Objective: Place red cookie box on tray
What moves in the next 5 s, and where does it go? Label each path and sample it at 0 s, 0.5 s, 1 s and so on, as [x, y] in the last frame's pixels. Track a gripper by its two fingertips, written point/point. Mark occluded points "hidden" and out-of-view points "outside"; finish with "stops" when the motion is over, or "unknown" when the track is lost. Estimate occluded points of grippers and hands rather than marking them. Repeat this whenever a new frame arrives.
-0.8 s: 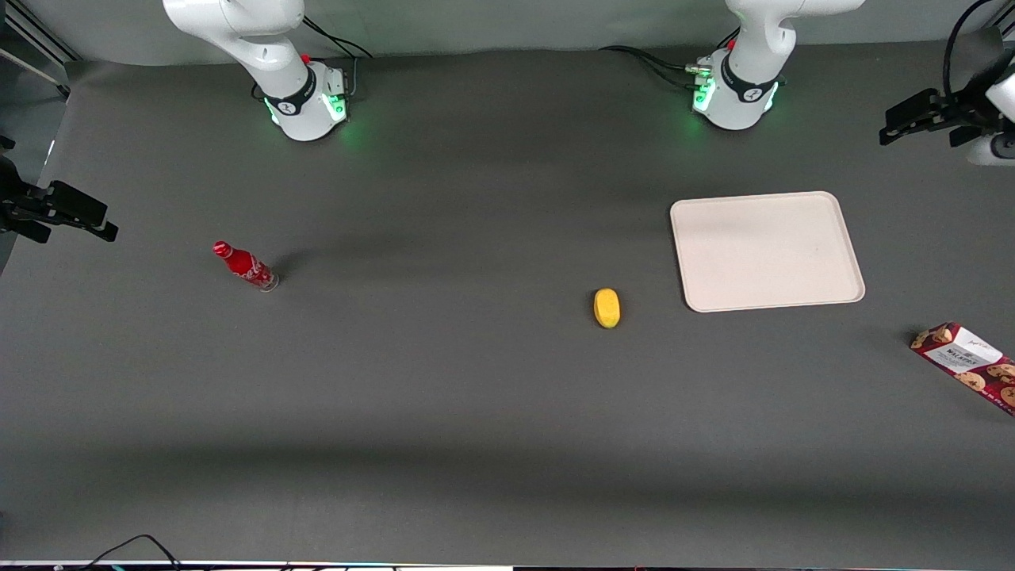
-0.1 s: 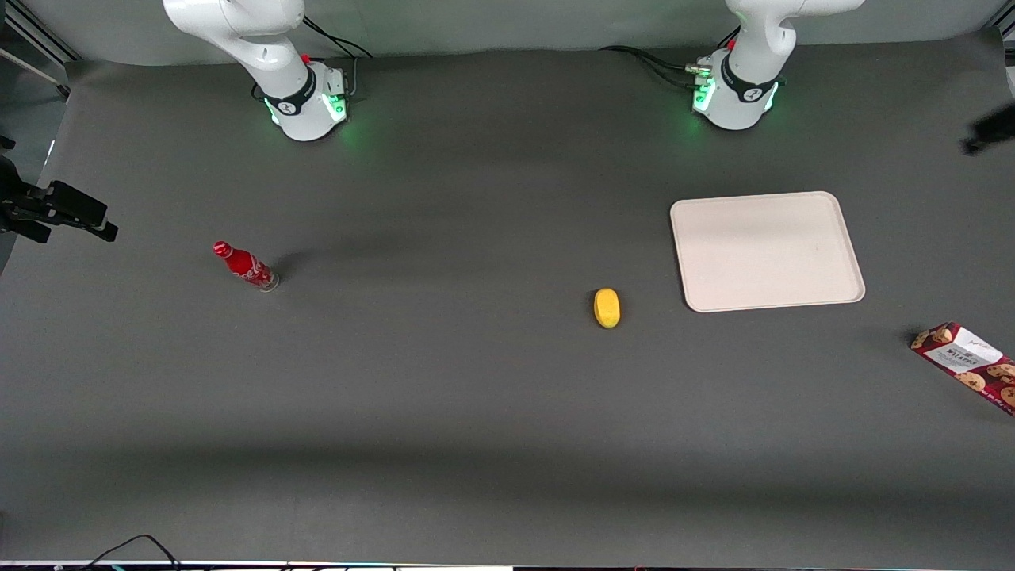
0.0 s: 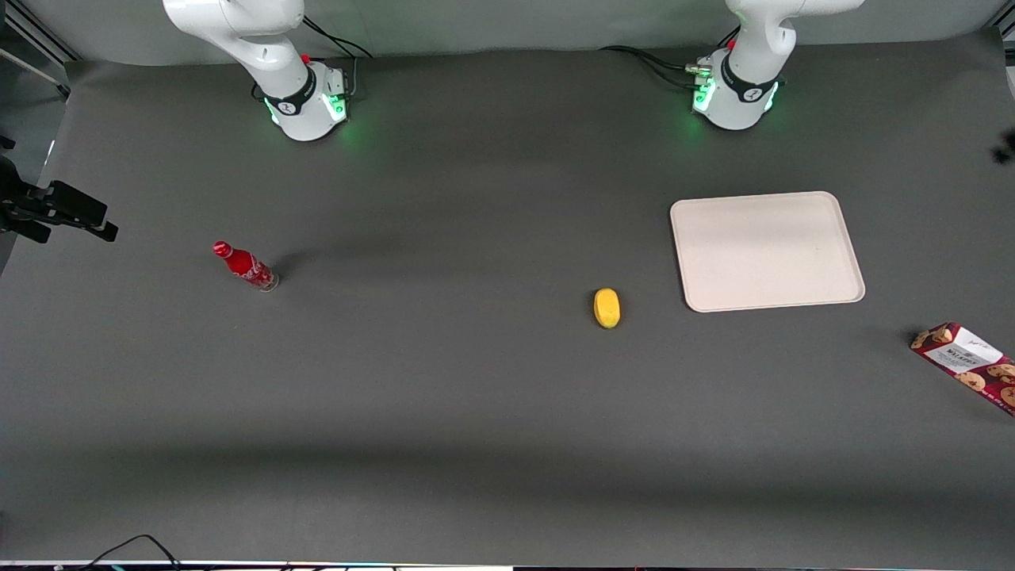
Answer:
red cookie box: [974, 370] [974, 370] [974, 370] [977, 372] hidden hidden hidden hidden [857, 240] [839, 236] [842, 236]
gripper: [997, 159]/outside outside [973, 373]/outside [969, 376]/[995, 368] [996, 366]/[1000, 365] outside outside [897, 232]/[901, 232] [856, 236]/[860, 235] [839, 234]/[862, 232] [889, 221]/[943, 222]

